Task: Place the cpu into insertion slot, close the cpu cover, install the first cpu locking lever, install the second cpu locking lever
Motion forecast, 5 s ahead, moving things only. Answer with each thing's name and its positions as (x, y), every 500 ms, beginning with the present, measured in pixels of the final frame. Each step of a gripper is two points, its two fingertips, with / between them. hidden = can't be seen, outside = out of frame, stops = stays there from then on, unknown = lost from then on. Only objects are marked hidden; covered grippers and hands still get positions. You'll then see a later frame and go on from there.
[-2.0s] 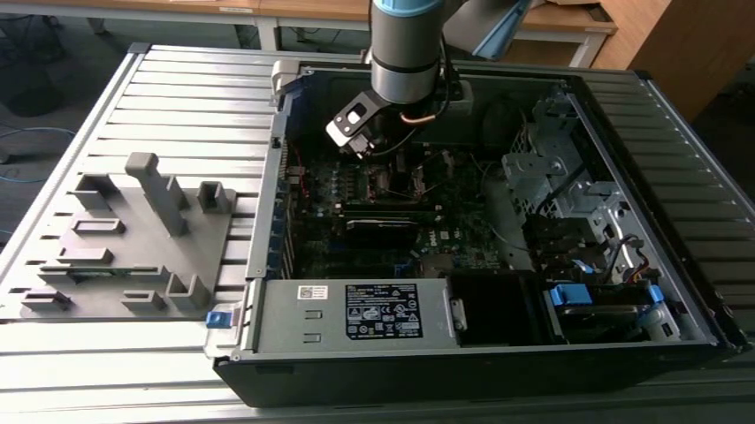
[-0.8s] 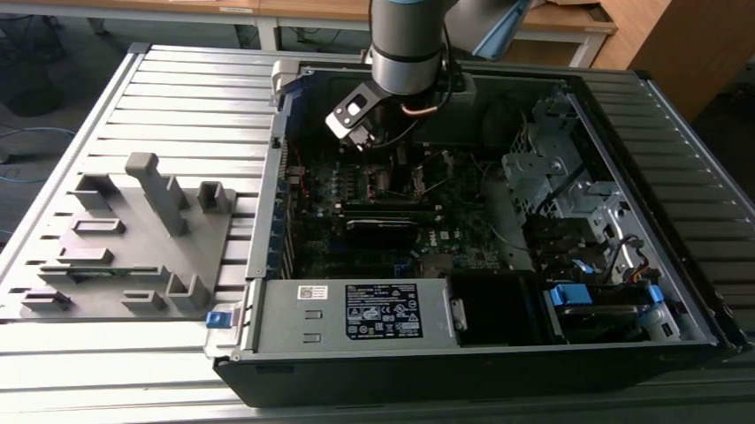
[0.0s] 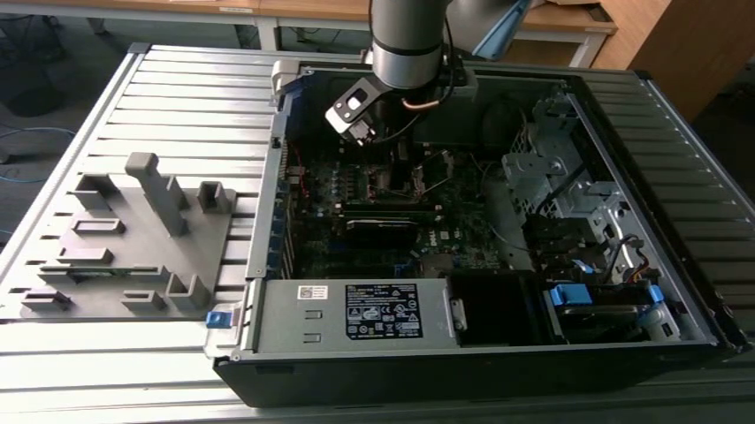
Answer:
gripper: (400, 188)/(397, 164) (400, 188)/(397, 164) (399, 184)/(397, 169) (399, 180)/(398, 174) (398, 177)/(398, 177) (398, 177)/(398, 177) (398, 178)/(398, 178) stops

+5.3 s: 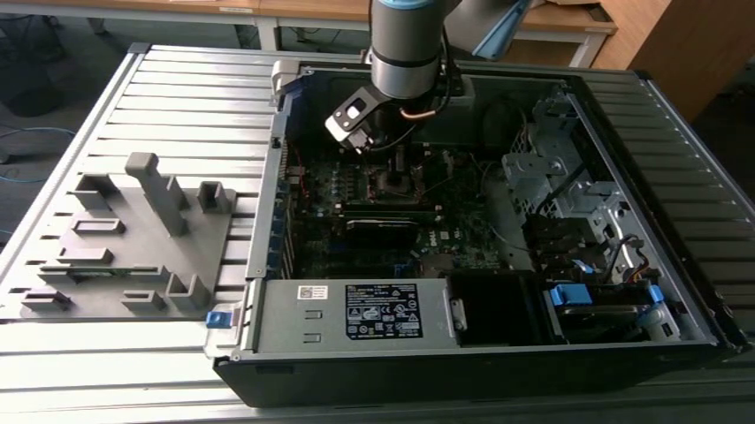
gripper: (397, 183)/(397, 183) (398, 183)/(398, 183) (398, 178)/(398, 178) (399, 173)/(399, 173) (399, 171)/(399, 171) (399, 171)/(399, 171) (399, 171)/(399, 171) (399, 170)/(399, 170) (399, 167)/(399, 167) (400, 162)/(400, 162) (401, 156)/(401, 156)

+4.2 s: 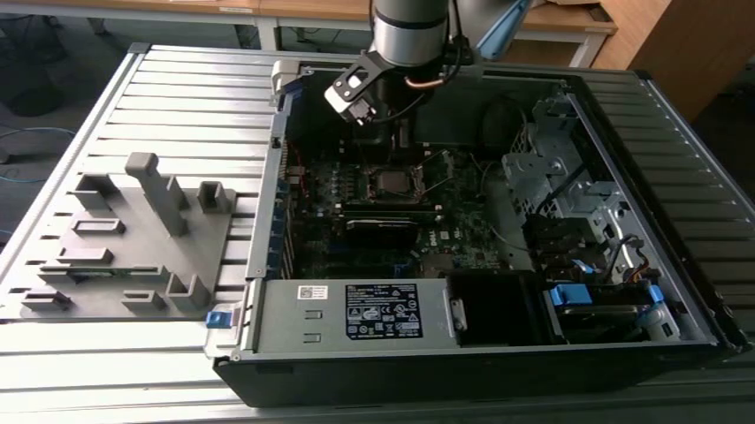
gripper: (400, 165)/(400, 165) (401, 159)/(400, 159) (401, 154)/(401, 154) (401, 151)/(401, 151) (401, 151)/(401, 151) (401, 151)/(401, 151) (401, 151)/(401, 151) (401, 151)/(401, 151) (403, 151)/(403, 151) (410, 151)/(410, 151) (417, 151)/(417, 150)

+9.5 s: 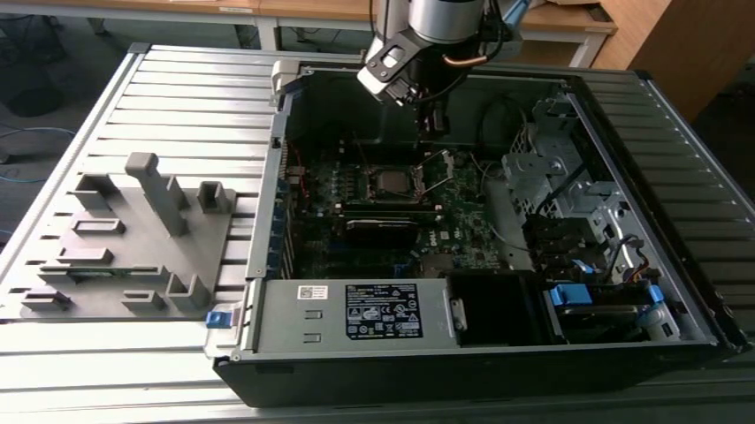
gripper: (424, 150)/(424, 150) (430, 150)/(430, 150) (438, 150)/(438, 150) (446, 150)/(446, 150) (453, 150)/(453, 150) (457, 150)/(457, 149) (457, 150)/(457, 149) (461, 150)/(461, 150) stops

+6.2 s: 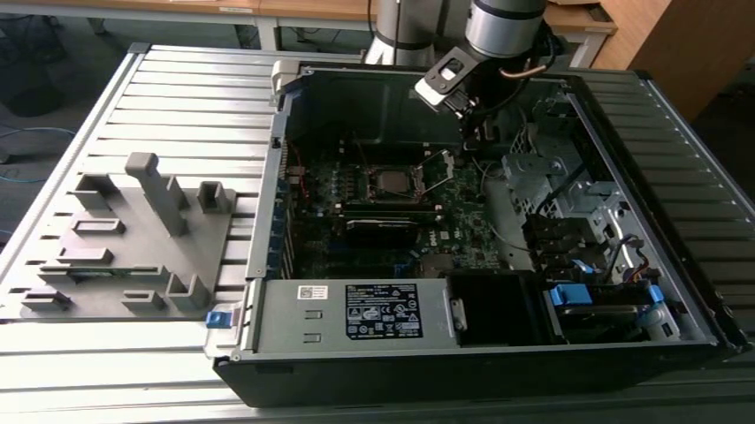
gripper: (466, 155)/(466, 155) (465, 158)/(465, 158) (465, 158)/(465, 158) (465, 159)/(465, 159) (465, 159)/(465, 159) (464, 159)/(464, 159) (464, 161)/(464, 161) (464, 161)/(464, 161) (459, 161)/(459, 161) (448, 161)/(448, 161) (436, 162)/(436, 162)

